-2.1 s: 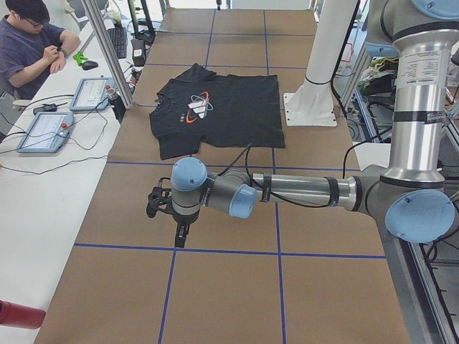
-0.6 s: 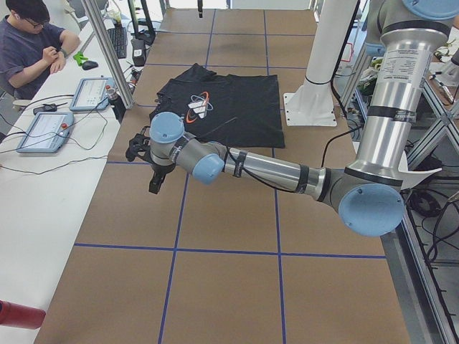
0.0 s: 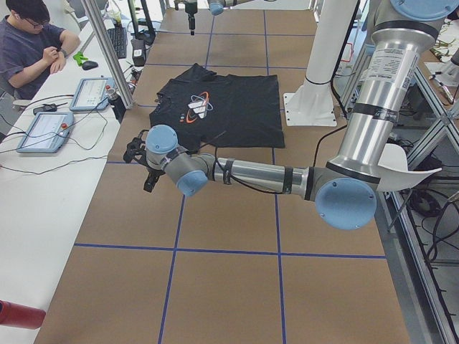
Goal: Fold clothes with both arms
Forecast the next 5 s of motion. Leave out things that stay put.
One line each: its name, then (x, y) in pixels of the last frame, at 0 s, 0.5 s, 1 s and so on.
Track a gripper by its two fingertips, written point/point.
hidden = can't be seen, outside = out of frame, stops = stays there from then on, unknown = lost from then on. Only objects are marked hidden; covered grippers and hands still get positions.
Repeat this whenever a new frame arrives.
robot's right gripper: (194, 35)/(192, 30) (193, 49)/(191, 44) (195, 59)/(191, 53) (196, 62)/(193, 56) (197, 64)/(194, 59) (198, 65)/(195, 60) (198, 65)/(196, 61) stops

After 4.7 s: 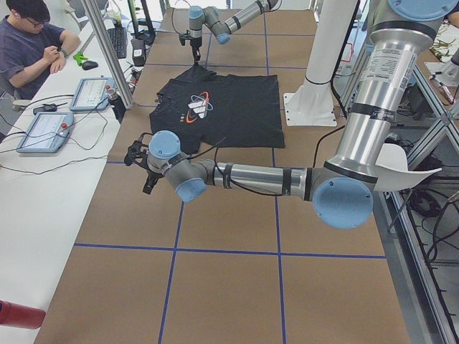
robot's left gripper: (150, 188)/(160, 168) (150, 188)/(160, 168) (150, 188)/(160, 168) (150, 189)/(160, 169) (150, 190)/(160, 170) (150, 189)/(160, 169) (150, 189)/(160, 169) (150, 188)/(160, 168) (156, 166)/(163, 147) (159, 150)/(164, 134) (158, 155)/(163, 139)
robot's right gripper: (198, 64)/(197, 63) (197, 63)/(197, 63) (194, 59)/(194, 59) (190, 64)/(190, 64) (185, 77)/(185, 77) (181, 84)/(181, 84) (181, 86)/(179, 83) (176, 78)/(173, 72) (172, 61)/(170, 56) (174, 55)/(174, 50) (175, 55)/(174, 51)

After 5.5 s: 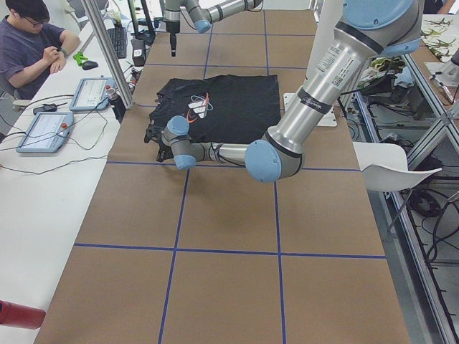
robot's left gripper: (159, 158)/(164, 144) (161, 158)/(164, 147) (162, 158)/(165, 148) (162, 159)/(165, 149) (162, 159)/(165, 150) (162, 158)/(164, 151) (163, 156)/(163, 153) (163, 154)/(163, 154) (162, 144)/(162, 144) (167, 130)/(167, 130) (177, 119)/(177, 119)

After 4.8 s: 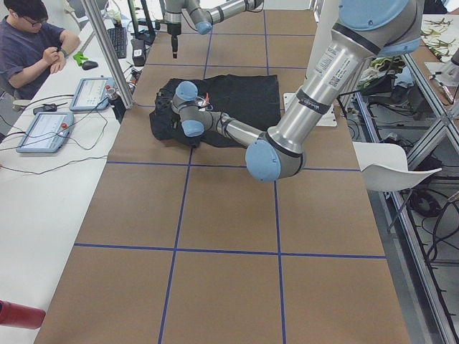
robot's left gripper: (173, 123)/(173, 123) (181, 114)/(181, 114) (183, 110)/(183, 109) (177, 107)/(177, 107) (176, 105)/(176, 105) (175, 104)/(175, 104) (175, 106)/(175, 98) (178, 104)/(178, 87) (188, 115)/(188, 98) (206, 126)/(205, 107) (217, 132)/(216, 113)
robot's right gripper: (176, 58)/(176, 53) (177, 58)/(176, 53) (177, 58)/(176, 53) (177, 58)/(177, 53) (178, 58)/(177, 53) (178, 58)/(178, 53) (178, 58)/(178, 53) (180, 58)/(180, 53) (191, 54)/(191, 49) (205, 55)/(206, 51) (227, 59)/(229, 53)

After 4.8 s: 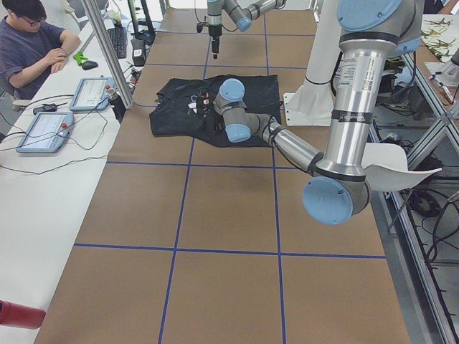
robot's right gripper: (218, 58)/(219, 53) (244, 63)/(244, 57) (267, 69)/(266, 63) (277, 73)/(275, 67) (278, 75)/(277, 69) (277, 76)/(277, 70) (277, 76)/(276, 71) (276, 76)/(276, 72) stops

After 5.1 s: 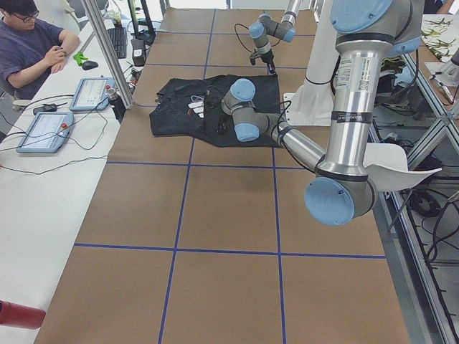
robot's left gripper: (217, 131)/(217, 112) (217, 130)/(217, 112) (223, 130)/(223, 112) (253, 130)/(251, 113) (276, 138)/(273, 122) (282, 143)/(279, 128) (284, 145)/(280, 133) (285, 146)/(282, 133) stops
robot's right gripper: (277, 75)/(277, 75) (276, 73)/(276, 73) (275, 69)/(275, 69) (272, 65)/(272, 65) stops

